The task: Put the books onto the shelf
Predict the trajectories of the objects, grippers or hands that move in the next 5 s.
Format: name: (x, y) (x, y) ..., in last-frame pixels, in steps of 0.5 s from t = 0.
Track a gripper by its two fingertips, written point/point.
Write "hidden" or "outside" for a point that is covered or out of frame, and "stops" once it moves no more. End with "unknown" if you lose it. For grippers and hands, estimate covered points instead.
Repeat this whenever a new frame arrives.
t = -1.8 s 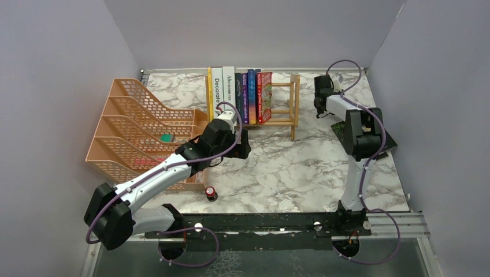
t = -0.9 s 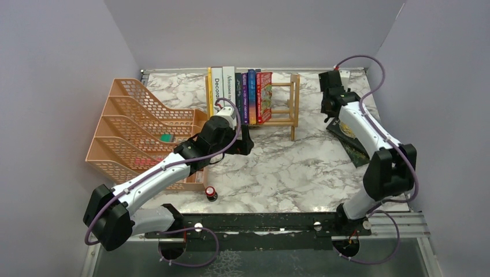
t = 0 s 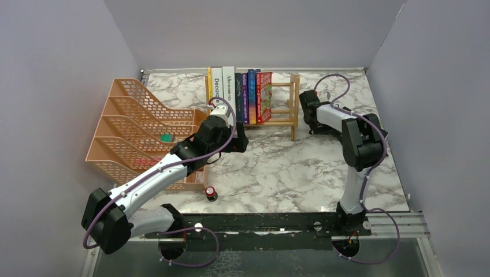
black book with gold oval: (364, 131) (367, 131) (367, 131) (360, 129) (363, 130) (366, 131) (365, 130) (359, 124) (350, 126) (342, 130) (335, 132)
robot's left gripper: (226, 139)/(247, 140) (225, 138)/(246, 139) (224, 138)/(245, 139) (225, 138)/(245, 139) (225, 138)/(246, 139) (224, 138)/(245, 138) (224, 138)/(245, 138) (224, 138)/(245, 138) (232, 136)/(252, 137) (266, 127)/(284, 132) (304, 118)/(320, 129)
robot's right gripper: (327, 132)/(344, 129) (333, 129)/(343, 125) (333, 128)/(337, 126) (325, 113)/(325, 113) (324, 121)/(339, 120) (330, 122)/(341, 120) (335, 122)/(339, 121) (337, 112)/(341, 112) (336, 103)/(341, 103) (339, 108)/(343, 109) (342, 109)/(345, 110)

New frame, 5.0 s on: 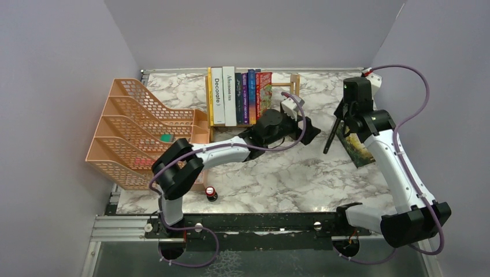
black book with gold oval: (335, 132) (333, 131) (331, 129) (324, 129) (304, 96) (278, 82) (271, 86) (270, 91) (268, 94) stops
robot's left gripper: (304, 118)/(319, 129) (318, 127)/(332, 140) (318, 133)/(326, 139) (312, 137)/(314, 138) (298, 108)/(301, 109) (266, 89)/(269, 90) (267, 93)/(270, 94) (268, 96)/(270, 96) (262, 95)/(270, 95) (240, 75)/(261, 78) (234, 120)/(253, 125)
robot's right gripper: (342, 109)/(345, 110) (335, 112)/(339, 114) (331, 113)/(334, 115) (328, 98)/(343, 107) (344, 86)/(359, 95) (337, 91)/(353, 100) (327, 99)/(342, 106) (325, 101)/(340, 108) (324, 101)/(339, 108) (321, 109)/(337, 115) (346, 111)/(366, 122)

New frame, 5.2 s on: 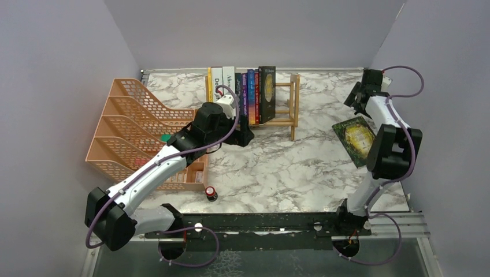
green book with yellow centre: (359, 142) (359, 142) (358, 144) (345, 166) (336, 173) (324, 181) (322, 182) (322, 182) (322, 181) (314, 173) (308, 169)
robot's left gripper: (236, 130)/(253, 135) (234, 134)/(252, 139) (234, 136)/(251, 142) (236, 137)/(253, 142) (241, 146)/(257, 149) (248, 160)/(263, 160) (271, 177)/(286, 176) (289, 177)/(298, 174) (294, 171)/(299, 169) (288, 158)/(293, 156) (281, 155)/(289, 152)
robot's right gripper: (352, 107)/(371, 117) (349, 106)/(367, 114) (348, 116)/(366, 126) (342, 136)/(357, 151) (341, 142)/(355, 158) (326, 148)/(335, 165) (324, 149)/(332, 166) (323, 149)/(332, 165) (321, 148)/(329, 162) (313, 144)/(322, 153) (308, 147)/(320, 156)

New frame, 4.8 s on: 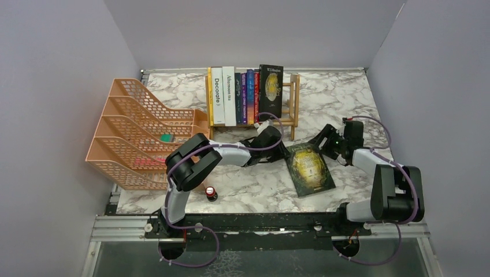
green book with yellow centre: (309, 168) (305, 171) (304, 173) (302, 171) (301, 168) (307, 155) (313, 142) (303, 138) (292, 133) (282, 128) (269, 102)
robot's left gripper: (283, 155)/(288, 153) (281, 157)/(291, 154) (284, 163)/(293, 161) (285, 162)/(291, 161) (283, 161)/(290, 160) (274, 160)/(290, 160) (273, 144)/(286, 148) (283, 142)/(291, 149) (287, 142)/(289, 144) (280, 133)/(281, 133) (261, 108)/(262, 108)
robot's right gripper: (308, 143)/(319, 151) (313, 151)/(326, 162) (309, 158)/(321, 168) (310, 156)/(316, 162) (310, 159)/(311, 159) (319, 145)/(320, 146) (327, 132)/(327, 132) (314, 125)/(314, 125) (310, 124)/(310, 124) (314, 115)/(321, 117) (317, 119)/(326, 123)

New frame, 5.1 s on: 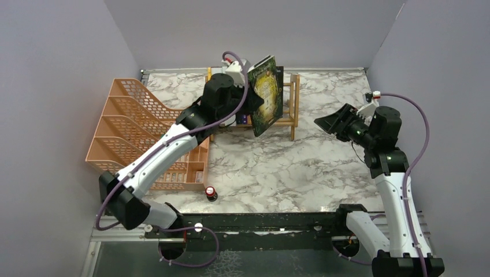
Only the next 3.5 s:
green book with yellow centre: (266, 96) (275, 95) stops
robot's left gripper: (261, 100)/(263, 100) (272, 94)/(273, 95) (272, 94)/(273, 94) (267, 94)/(269, 94) (261, 83)/(271, 84) (227, 87)/(251, 89) (189, 108)/(216, 108) (149, 111)/(178, 106)
robot's right gripper: (317, 120)/(326, 125) (316, 128)/(326, 133) (316, 131)/(325, 136) (315, 132)/(324, 137) (315, 132)/(324, 138) (317, 129)/(330, 136) (335, 122)/(356, 131) (367, 114)/(392, 126)

